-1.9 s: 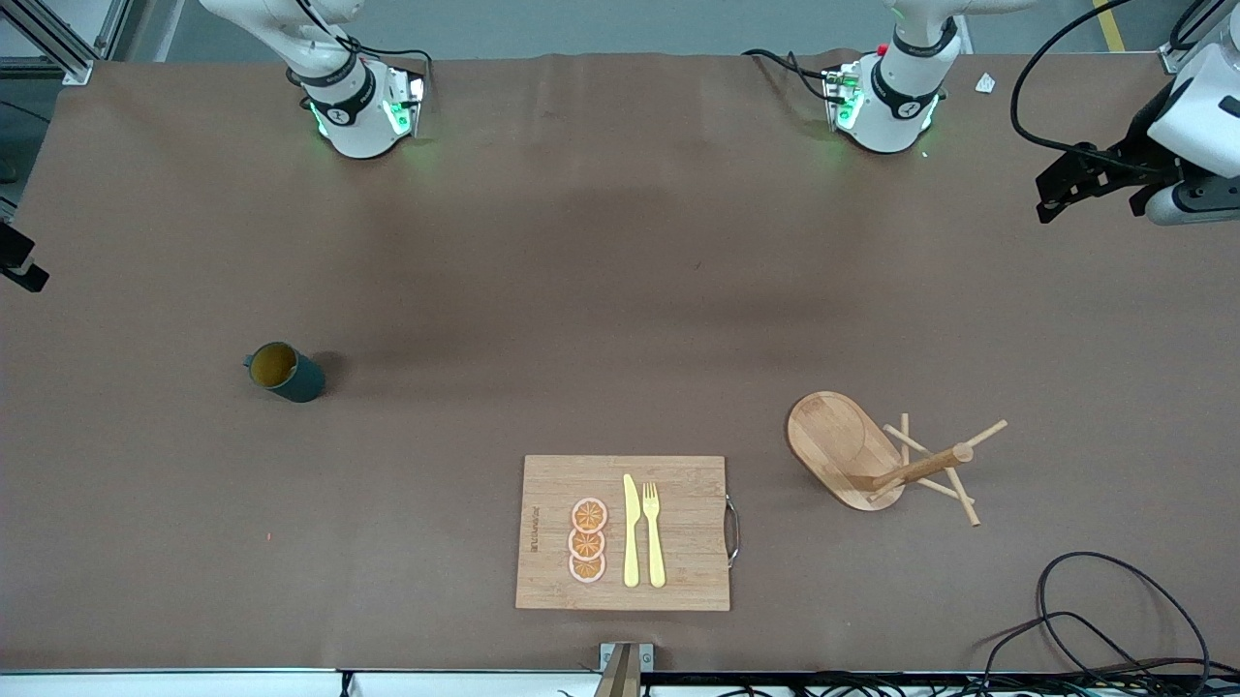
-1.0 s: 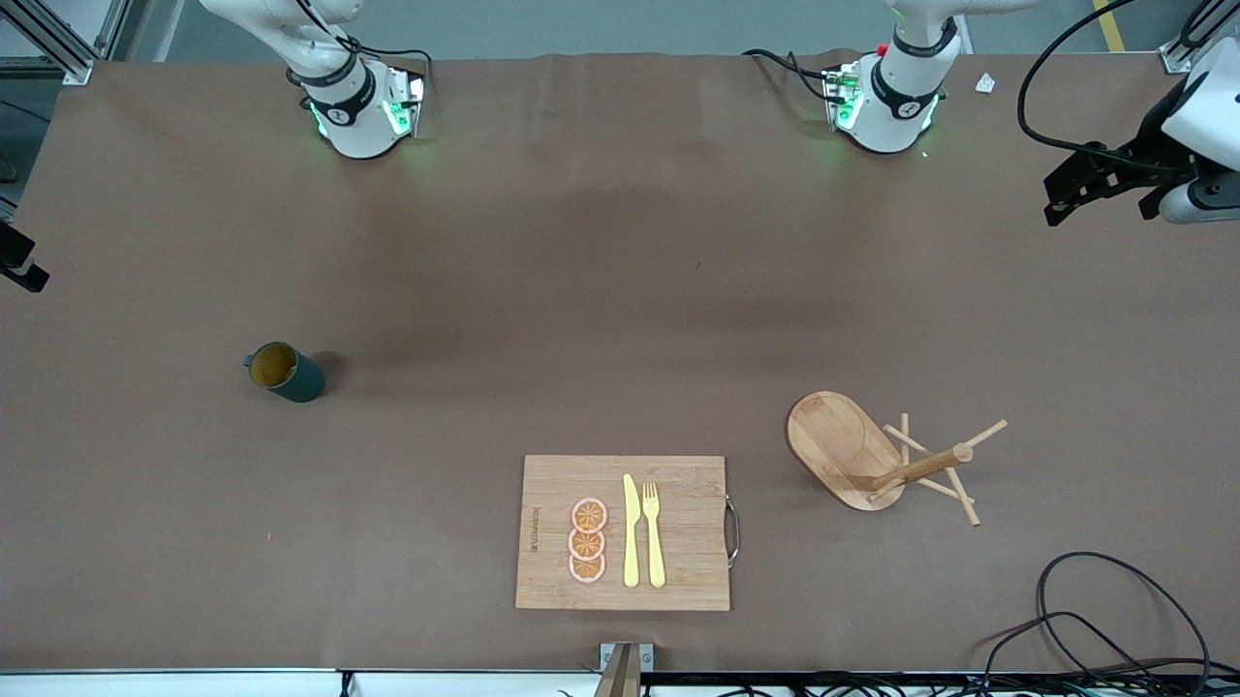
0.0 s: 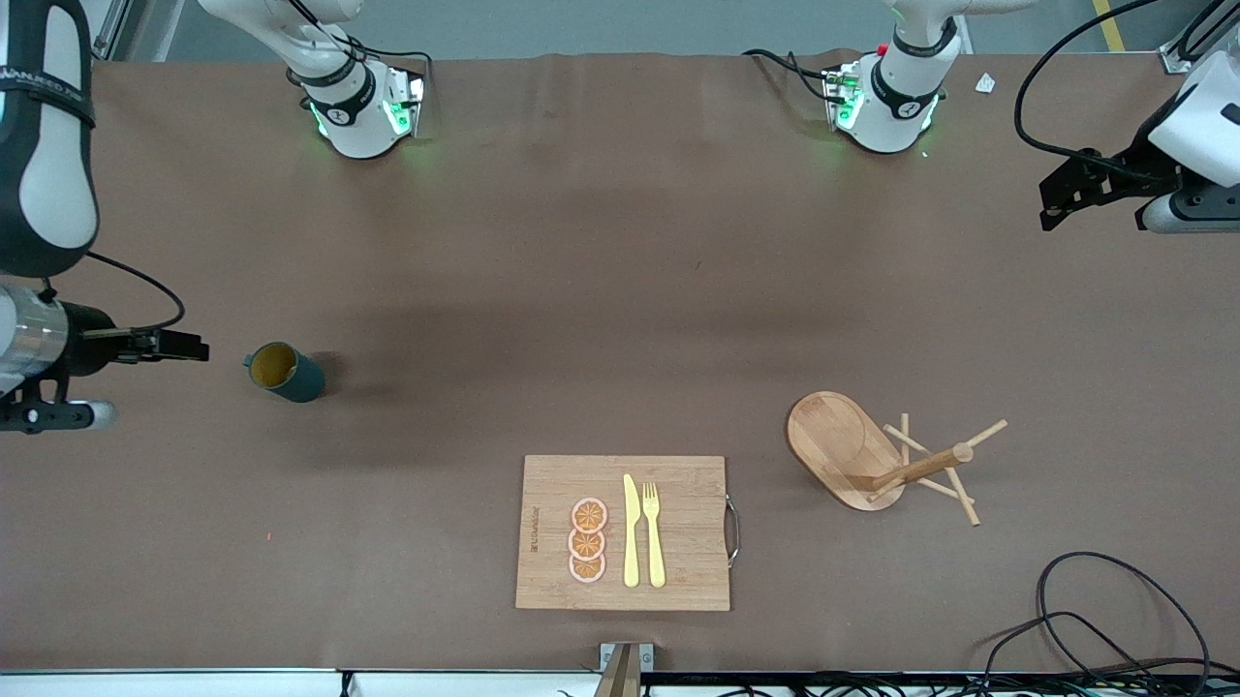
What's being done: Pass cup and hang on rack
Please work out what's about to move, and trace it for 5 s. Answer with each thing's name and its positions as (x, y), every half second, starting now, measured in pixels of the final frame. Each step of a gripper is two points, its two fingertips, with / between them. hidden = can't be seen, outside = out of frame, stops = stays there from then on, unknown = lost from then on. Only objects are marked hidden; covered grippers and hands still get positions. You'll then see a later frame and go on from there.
dark teal cup: (287, 372) (287, 372) (287, 372) (287, 372) (285, 379) (351, 383) (554, 365) (687, 356) (705, 358) stops
robot's left gripper: (1047, 224)/(1134, 223) (1047, 224)/(1135, 224) (1059, 226)/(1146, 223) (1058, 227)/(1145, 225) (1054, 230)/(1141, 228) (1053, 231)/(1139, 229) (1031, 231)/(1116, 232) (1000, 242)/(1082, 246) (937, 271)/(1015, 277) (814, 293)/(884, 286) (700, 320)/(758, 292)
robot's right gripper: (138, 354)/(204, 351) (195, 364)/(255, 363) (254, 372)/(306, 376) (274, 368)/(319, 373) (295, 373)/(302, 374) (337, 389)/(340, 389) (590, 349)/(593, 350) (715, 351)/(718, 352) (670, 359)/(708, 377) (456, 422)/(515, 438) (218, 441)/(288, 443)

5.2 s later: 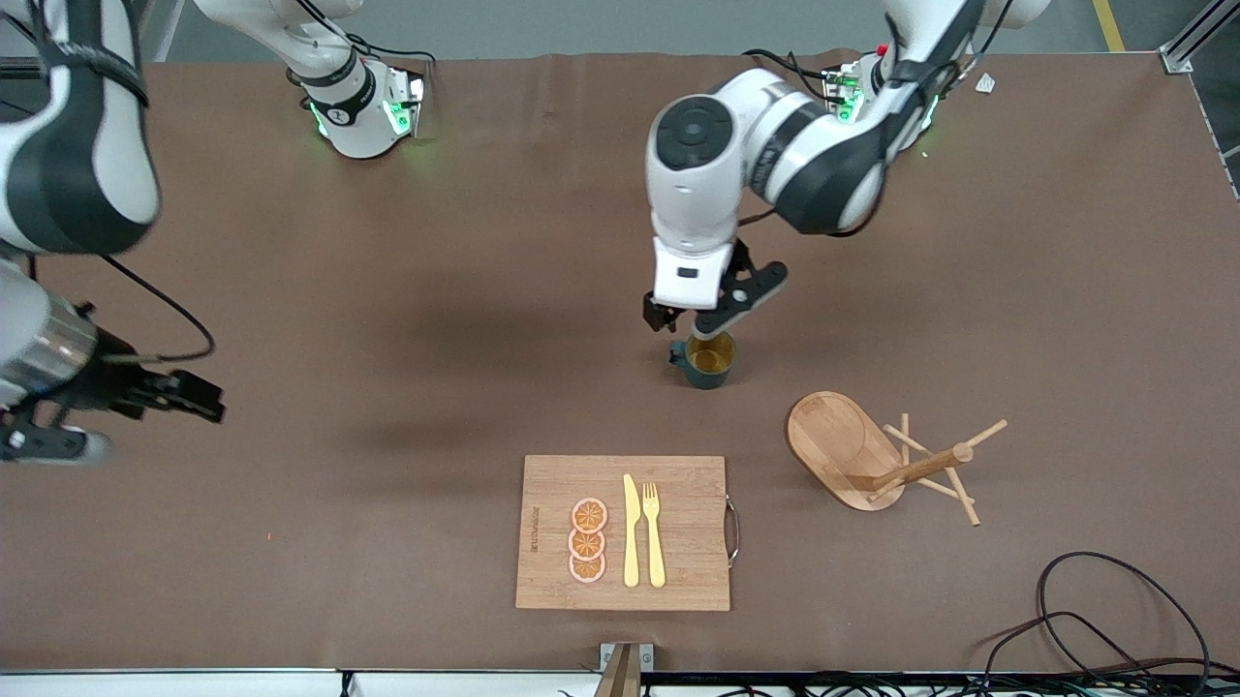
dark teal cup: (705, 358) (705, 358) (705, 358) (705, 358) (705, 358) (705, 358) (701, 359) (700, 363) (737, 378) (786, 405) (818, 412)
robot's left gripper: (669, 326)/(719, 291) (641, 346)/(675, 304) (648, 361)/(670, 319) (657, 361)/(674, 324) (663, 360)/(677, 329) (669, 357)/(678, 334) (671, 356)/(675, 346) (656, 353)/(662, 342) (705, 361)/(710, 347) (784, 397)/(787, 382) (831, 392)/(834, 378)
robot's right gripper: (139, 407)/(212, 411) (99, 347)/(170, 355) (102, 352)/(177, 348) (60, 351)/(144, 341) outside/(89, 289) outside/(90, 279) stops

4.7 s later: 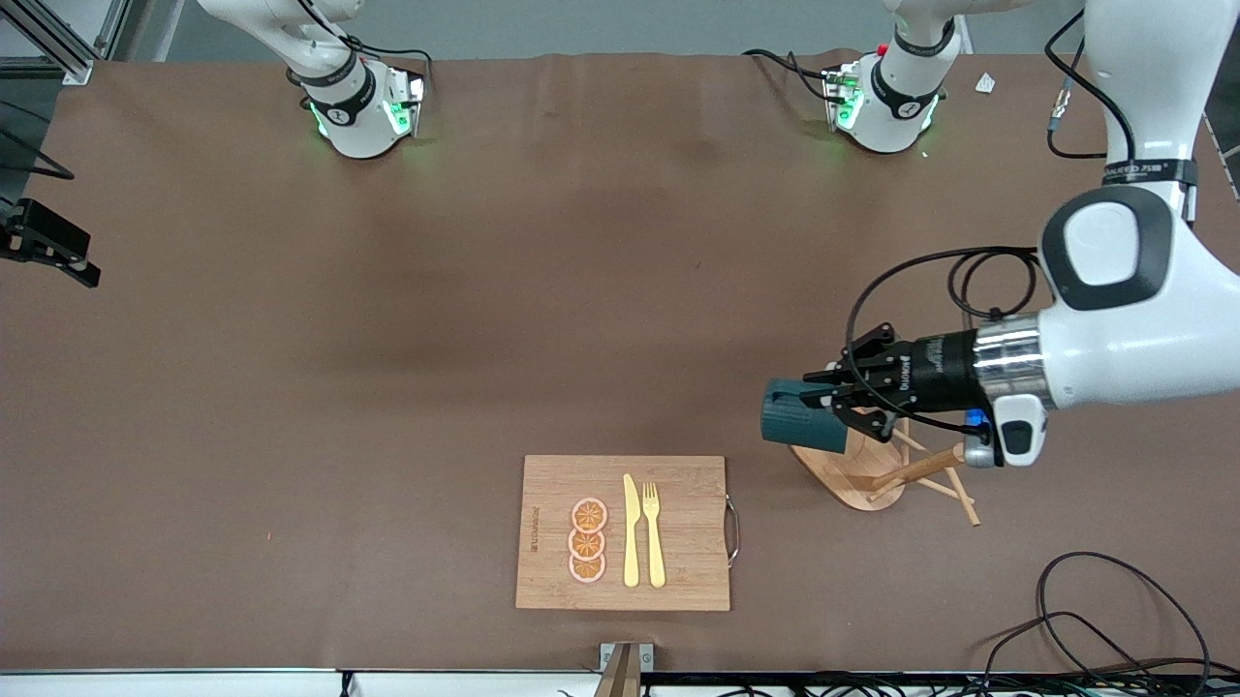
dark teal cup: (804, 414) (826, 410) (847, 408) (865, 415) (873, 426) (879, 430) (884, 435) stops
robot's left gripper: (804, 399)/(807, 384) (840, 392)/(843, 378) (863, 392)/(866, 379) (883, 400)/(884, 387) (897, 412)/(897, 399) (908, 417)/(908, 404) (912, 424)/(911, 411) (911, 426)/(910, 412) (913, 426)/(911, 413) (921, 428)/(919, 415) (925, 439)/(921, 405)

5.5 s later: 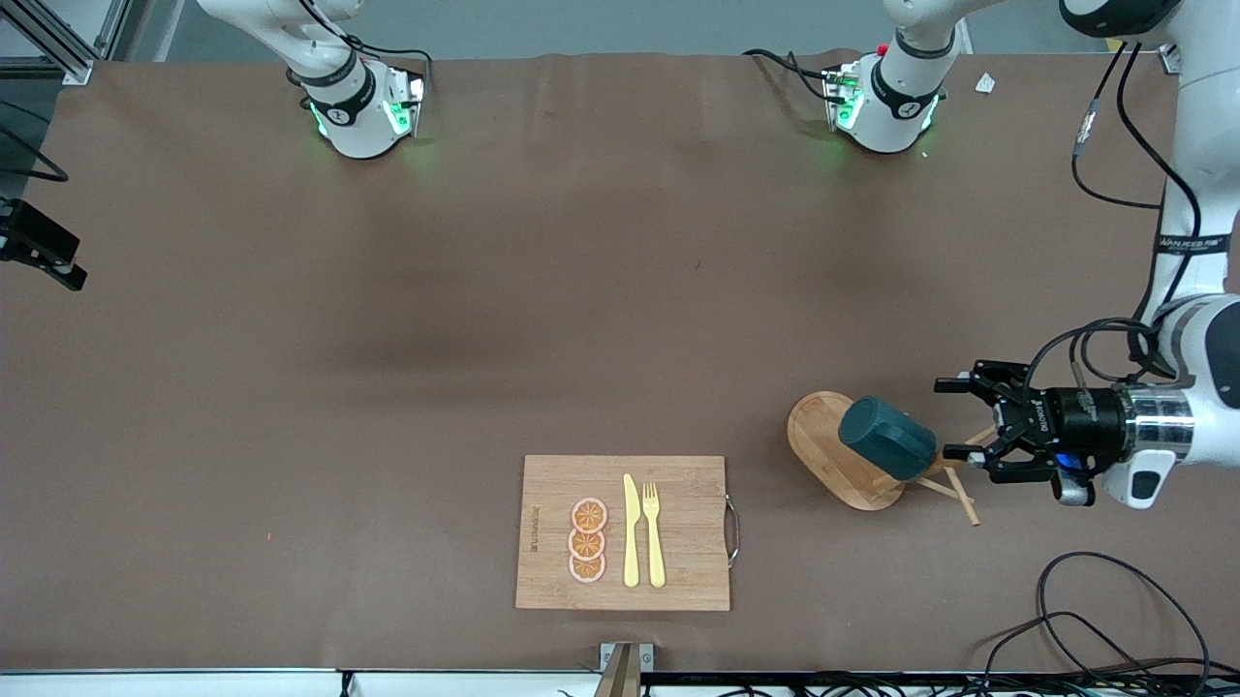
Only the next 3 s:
robot's left gripper: (946, 449)/(937, 388) (942, 387)/(946, 334) (933, 360)/(973, 323) (1005, 353)/(1079, 344) (1053, 313)/(1145, 305) (1081, 235)/(1175, 236) (1059, 193)/(1147, 196)

